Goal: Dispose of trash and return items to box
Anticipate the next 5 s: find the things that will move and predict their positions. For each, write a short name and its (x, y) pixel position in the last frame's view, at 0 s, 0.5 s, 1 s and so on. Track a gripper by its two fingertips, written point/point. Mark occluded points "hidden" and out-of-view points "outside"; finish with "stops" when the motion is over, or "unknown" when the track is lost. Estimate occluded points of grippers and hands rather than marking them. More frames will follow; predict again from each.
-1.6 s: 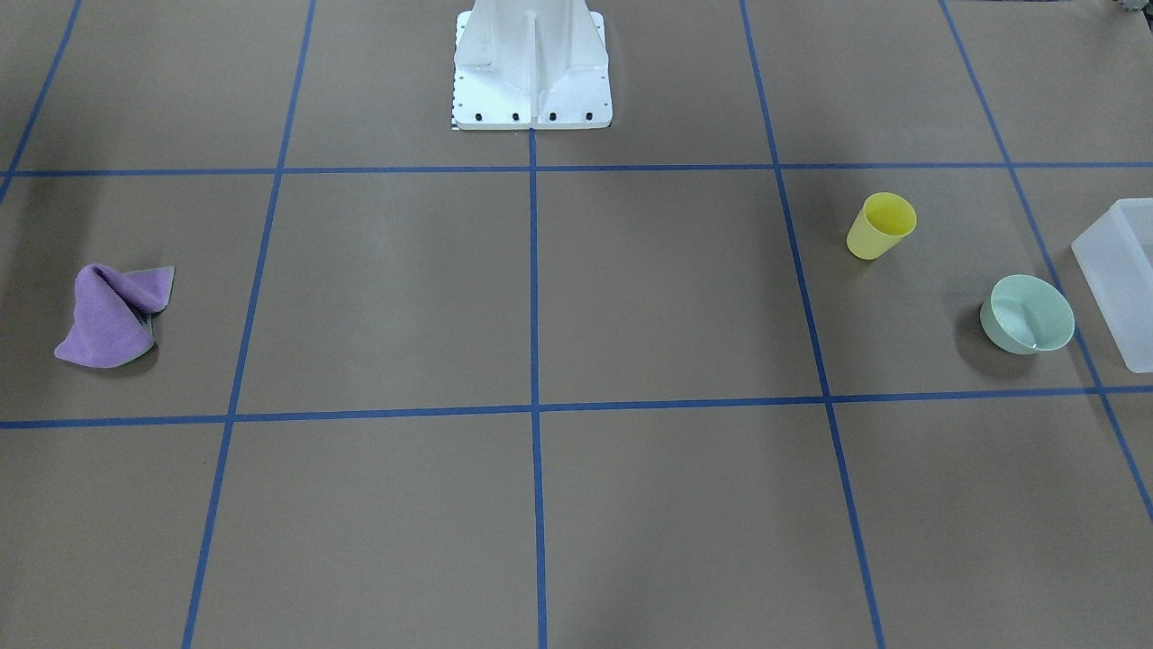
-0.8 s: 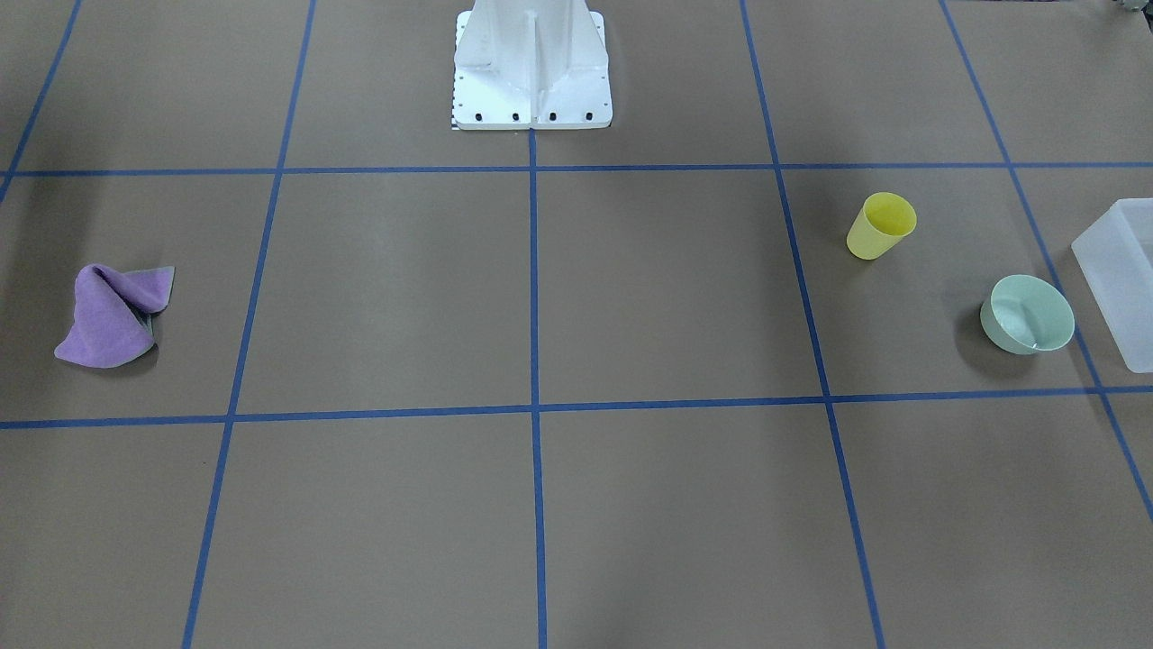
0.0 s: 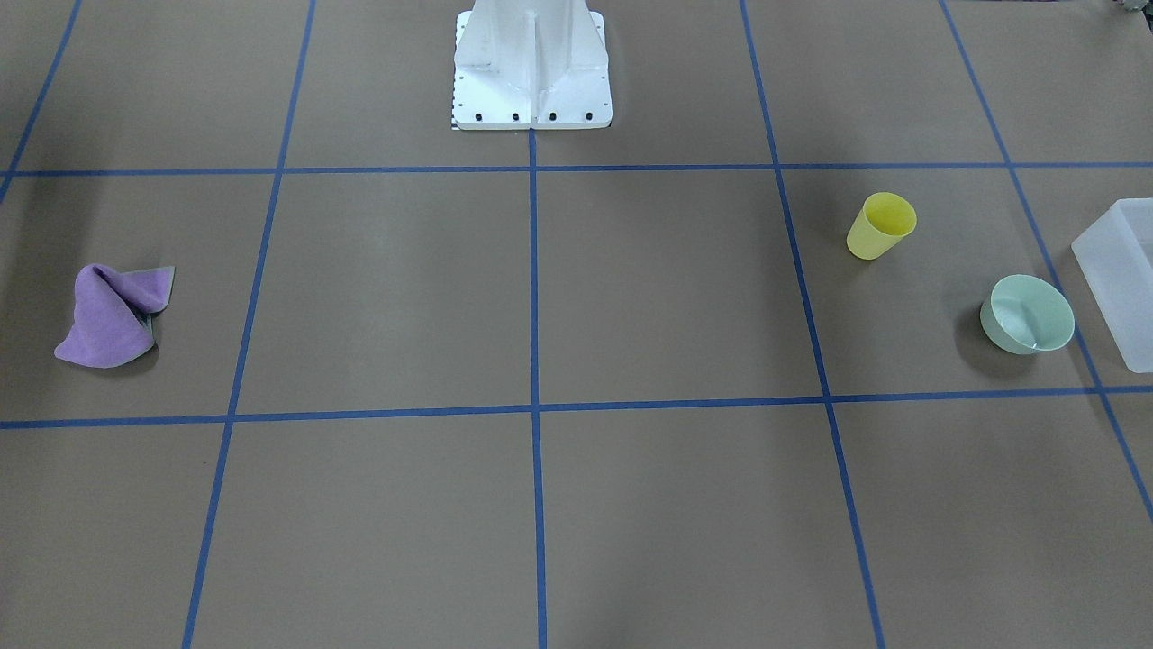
yellow cup: (881, 225) (881, 225) (881, 225) (881, 225) (881, 225) (881, 225) (881, 225) (880, 225) (890, 224) (978, 209) (1066, 195)
robot's left gripper: outside outside outside (1133, 248)/(1080, 257) (1005, 218)/(959, 226) (937, 198)/(890, 207) (928, 200)/(886, 209) (916, 212)/(881, 220) (895, 218)/(889, 219) (919, 182)/(918, 182) (1037, 173)/(1036, 174)
robot's right gripper: outside outside outside outside outside outside outside outside outside (7, 231)/outside (81, 256)/(9, 272)

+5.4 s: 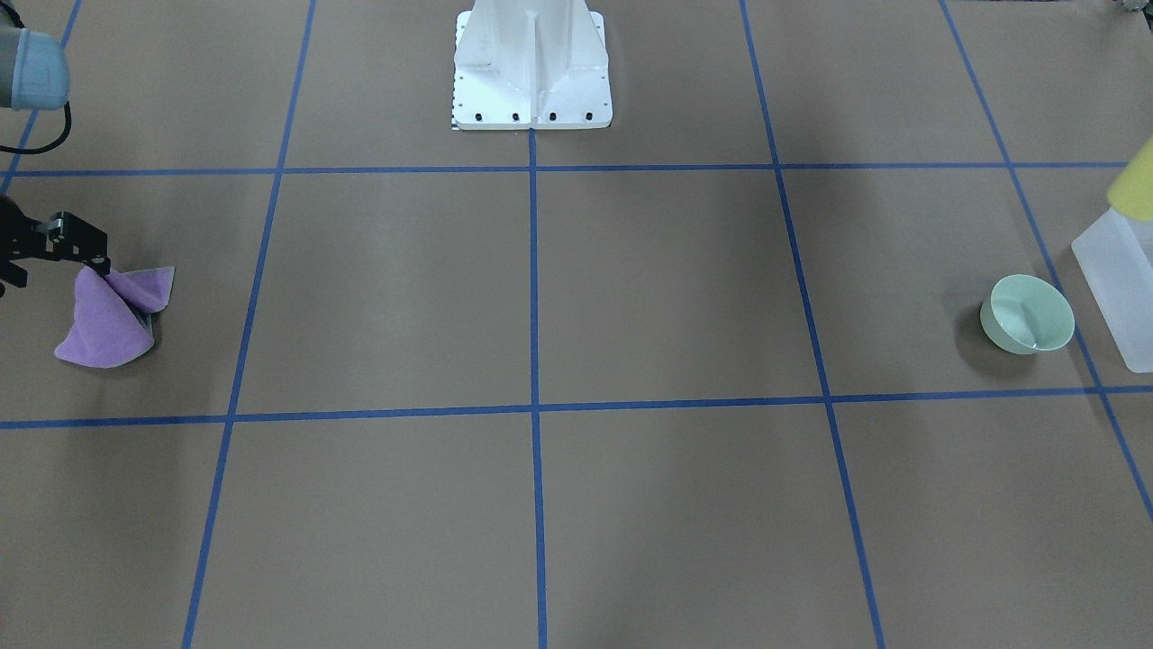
purple cloth: (112, 315) (112, 315) (112, 315) (111, 315) (80, 293) (50, 273) (32, 267) hidden hidden hidden hidden
robot's right gripper: (117, 279)/(44, 291) (127, 291)/(55, 301) (134, 291)/(67, 300) (103, 293)/(94, 295) (49, 278)/(47, 279) (17, 248)/(15, 248) outside outside outside outside outside

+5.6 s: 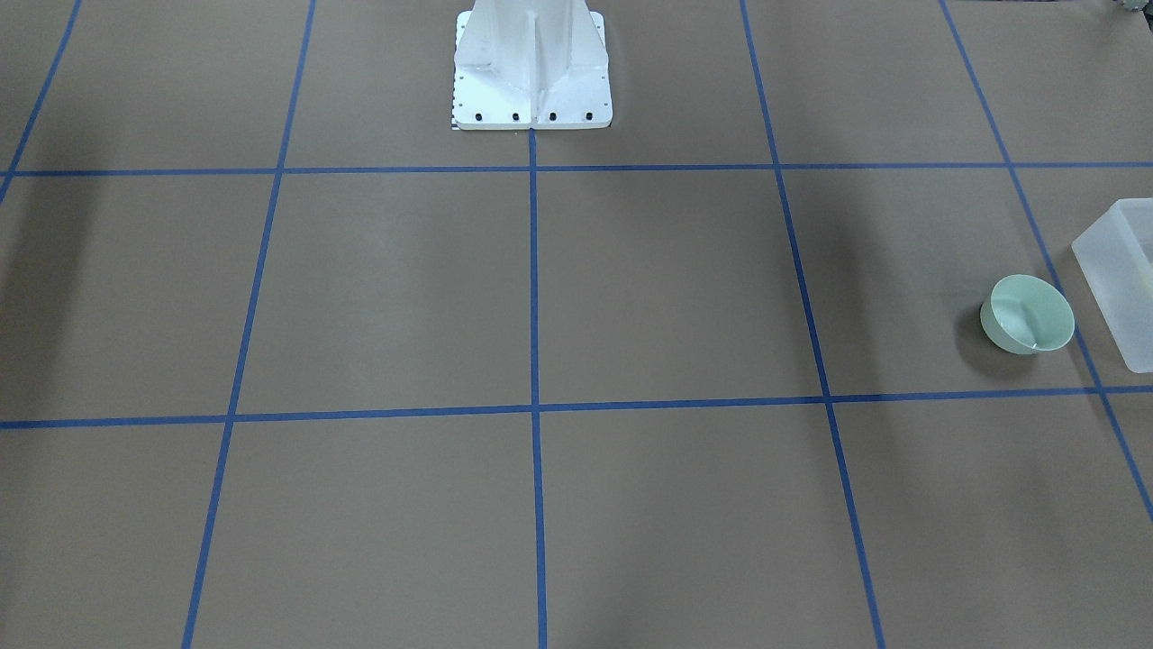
mint green bowl: (1027, 314) (1027, 314) (1027, 314) (1027, 314) (1027, 314) (1027, 314) (1022, 316) (1017, 314) (1014, 302) (1047, 295) (1077, 292)
robot's left gripper: outside outside/(1130, 355) (1120, 342)/(1066, 350) (1106, 335)/(1052, 341) (1101, 333)/(1048, 338) (1092, 317)/(1041, 321) (1047, 322)/(1038, 323) (1033, 317)/(1031, 317) (1027, 304)/(1025, 304) (1089, 298)/(1087, 298) outside

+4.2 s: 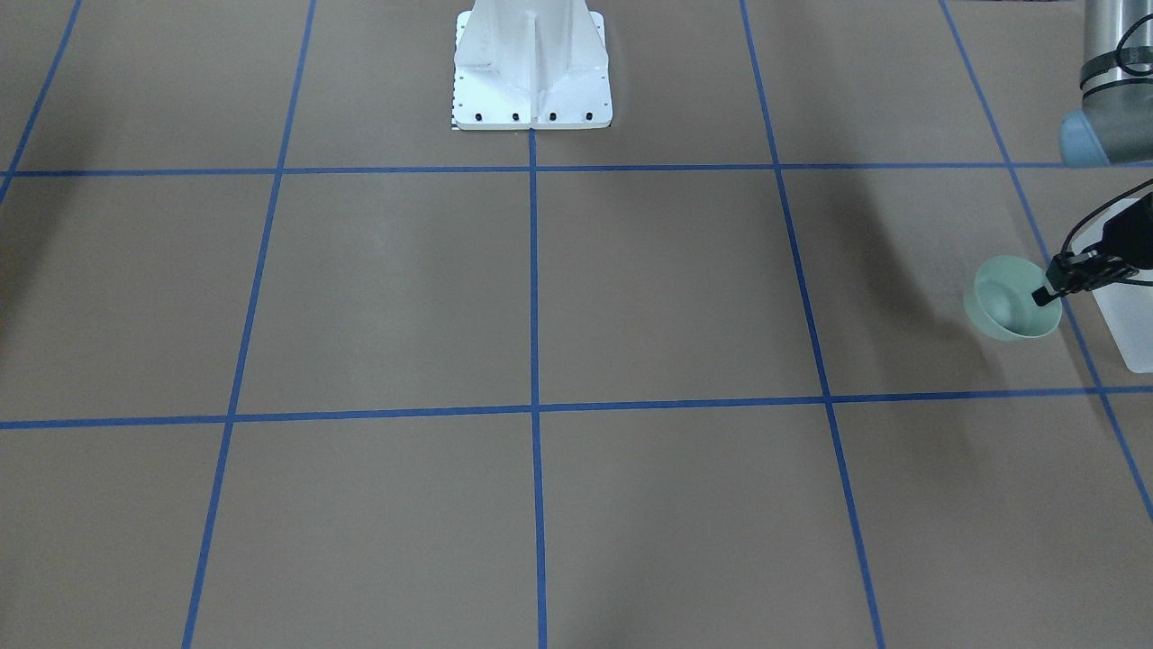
mint green bowl: (1012, 297) (1072, 292) hidden hidden hidden hidden hidden hidden hidden hidden hidden
robot's left gripper: (1046, 301)/(1044, 301) (1144, 293)/(1143, 293) outside outside outside outside outside outside outside outside outside

